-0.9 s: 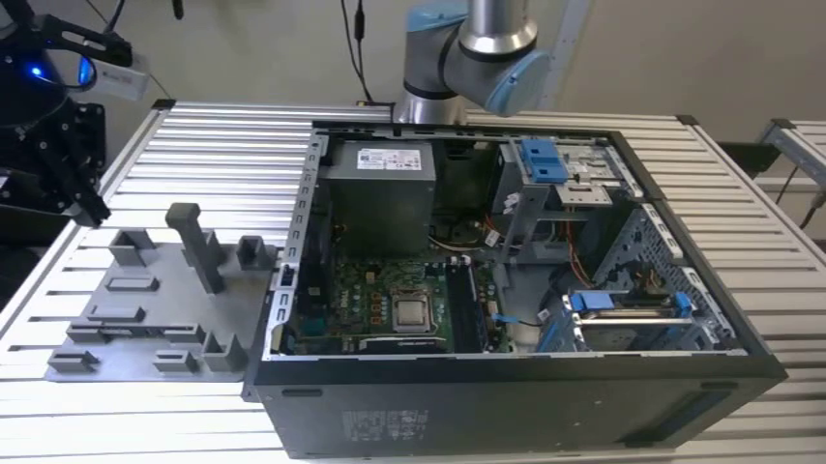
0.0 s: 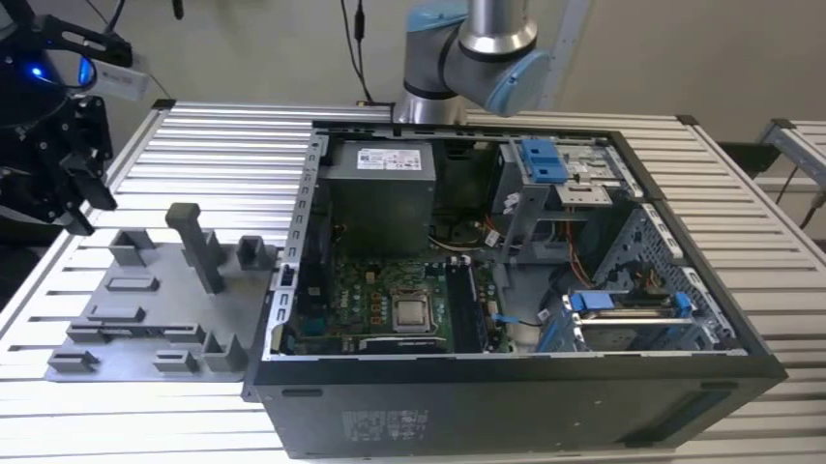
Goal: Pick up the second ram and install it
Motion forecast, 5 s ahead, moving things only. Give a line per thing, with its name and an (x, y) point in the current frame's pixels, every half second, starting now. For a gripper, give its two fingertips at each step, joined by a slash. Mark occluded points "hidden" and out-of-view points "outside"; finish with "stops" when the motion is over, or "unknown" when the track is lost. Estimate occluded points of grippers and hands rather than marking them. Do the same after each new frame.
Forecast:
gripper: (106, 208)/(87, 233) (107, 210)/(88, 235) (110, 218)/(92, 243) (112, 228)/(95, 253) (115, 236)/(98, 262) (117, 243)/(101, 268) (120, 247)/(104, 272) (123, 251)/(108, 276) (124, 253)/(109, 279) (126, 258)/(112, 284) (124, 264)/(110, 289)

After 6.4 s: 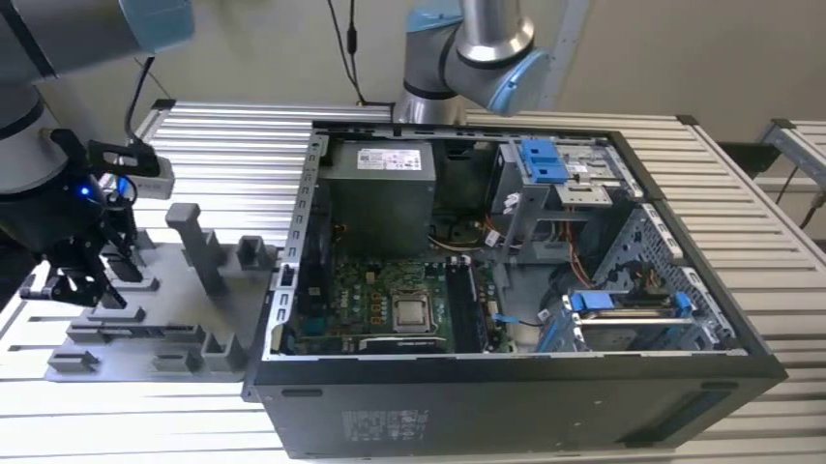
gripper: (132, 279)/(119, 304) (134, 284)/(121, 309) (134, 288)/(121, 313) (133, 293)/(120, 318) (133, 300)/(120, 326) (135, 307)/(122, 333) (137, 310)/(124, 336) (138, 313)/(126, 338) stops

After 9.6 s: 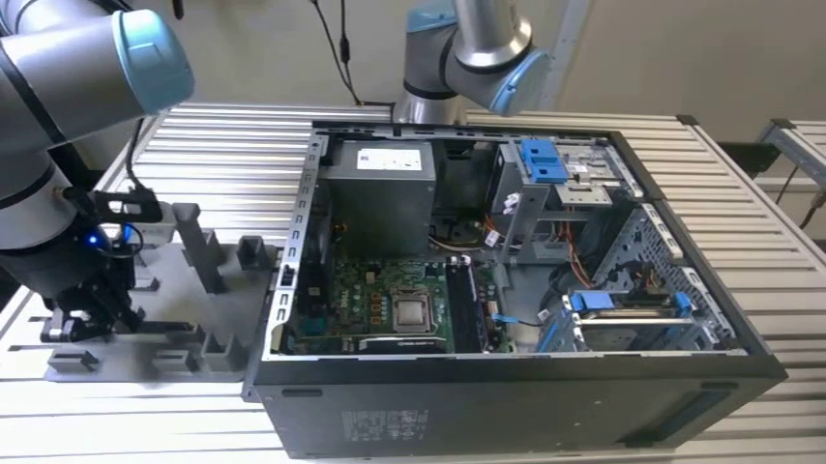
RAM stick: (129, 327) (124, 322) (120, 317) (117, 313) (114, 310) (112, 306) (109, 303) (106, 298) (103, 294) (100, 289) (97, 284)
gripper: (132, 327)/(130, 330) (128, 322)/(127, 325) (124, 317)/(122, 320) (120, 312)/(119, 316) (117, 309)/(116, 312) (115, 306)/(114, 309) (113, 303)/(111, 306) (109, 299)/(108, 302) (106, 295)/(104, 298) (102, 290)/(100, 294) (99, 285)/(97, 289)

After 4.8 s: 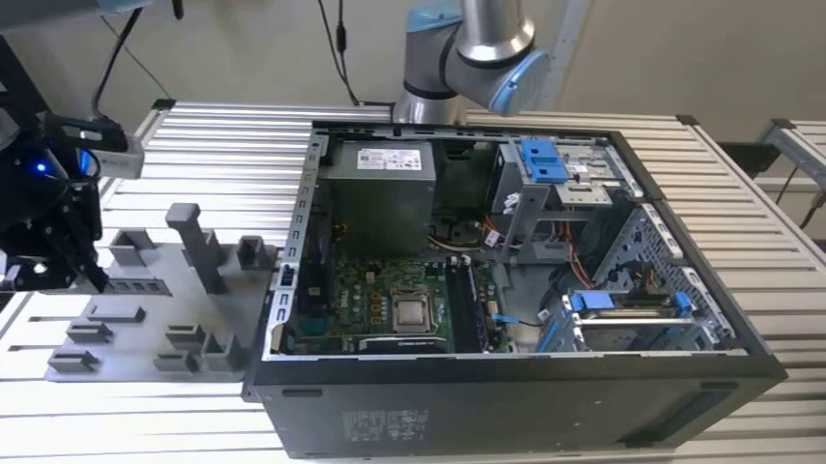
RAM stick: (98, 286) (95, 281) (91, 277) (88, 272) (84, 267) (79, 260) (74, 254) (70, 246) (65, 238) (58, 230) (52, 223)
gripper: (100, 287)/(98, 291) (97, 283)/(95, 286) (93, 279)/(92, 282) (90, 274)/(87, 277) (85, 269)/(83, 272) (80, 262)/(78, 266) (75, 256)/(73, 259) (70, 249)/(68, 252) (64, 241)/(61, 244) (57, 233)/(55, 237) (51, 225)/(49, 229)

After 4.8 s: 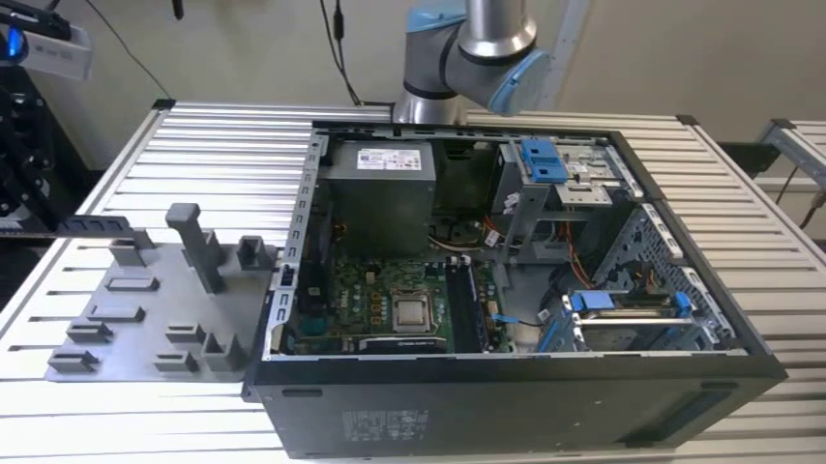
RAM stick: (54, 226) (49, 219) (44, 213) (39, 206) (35, 200) (31, 195) (27, 189) (23, 184) (19, 179) (16, 174) (12, 168)
gripper: (53, 228)/(51, 232) (48, 221)/(45, 225) (43, 214)/(40, 218) (38, 208)/(35, 211) (33, 202)/(30, 206) (29, 197)/(26, 201) (25, 192)/(22, 196) (20, 186)/(17, 190) (16, 180)/(13, 184) (11, 174)/(8, 178) (6, 168)/(3, 172)

